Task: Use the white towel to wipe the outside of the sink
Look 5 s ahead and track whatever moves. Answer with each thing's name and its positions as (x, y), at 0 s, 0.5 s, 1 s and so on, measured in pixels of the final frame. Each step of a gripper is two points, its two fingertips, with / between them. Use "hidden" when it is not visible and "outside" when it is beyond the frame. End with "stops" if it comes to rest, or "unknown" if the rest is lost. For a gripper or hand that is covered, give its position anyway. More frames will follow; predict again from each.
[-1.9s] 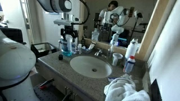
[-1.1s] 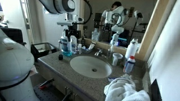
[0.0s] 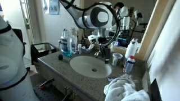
white towel: (125, 92) (125, 92) (125, 92) (125, 92) (125, 92) (125, 92) (125, 92) (125, 92) (125, 92) (125, 92) (121, 86)
gripper: (107, 63)/(103, 58) (118, 70)/(117, 64) (126, 81)/(130, 74) (117, 94)/(126, 88) (111, 97)/(120, 91) (117, 94)/(124, 88) (125, 97)/(131, 90) (126, 99)/(131, 93) (129, 98)/(131, 95) (130, 96)/(130, 96) (128, 85)/(129, 85)

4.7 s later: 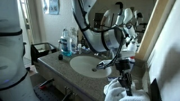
white towel: (125, 92) (118, 83) (111, 74) (99, 68) (82, 63) (66, 58) (59, 65) (61, 67) (62, 68) (67, 70) (70, 73)
gripper: (130, 95)/(130, 94) (127, 79)/(128, 79) (115, 53)/(116, 53) (98, 30)/(98, 30) (83, 25)/(83, 26) (65, 35)/(66, 35) (54, 47)/(54, 47) (55, 57)/(56, 57) (60, 63)/(61, 63) (71, 66)/(72, 66) (75, 68)/(75, 68)

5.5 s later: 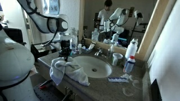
white towel: (68, 71) (65, 67) (64, 67) (66, 69) (69, 72) (69, 72) (66, 70) (65, 70) (78, 70) (101, 70) (109, 71)
gripper: (67, 61)/(67, 61) (65, 57)/(66, 56) (68, 60)/(68, 60) (69, 66)/(70, 66) (74, 67)/(74, 67) (68, 62)/(68, 62) (62, 60)/(62, 60) (66, 60)/(66, 60) (81, 58)/(82, 58) (101, 49)/(102, 49) (113, 47)/(113, 47)

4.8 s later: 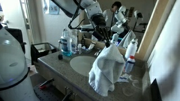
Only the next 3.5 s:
white towel: (107, 69) (113, 74) (121, 77) (130, 80) (131, 85) (126, 91) (125, 92) (125, 92)
gripper: (109, 47)/(109, 47) (118, 50)/(119, 50) (130, 53)/(131, 53) (141, 54)/(142, 53) (136, 56)/(140, 55) (126, 54)/(137, 50) (109, 41)/(119, 39) (96, 25)/(104, 23)

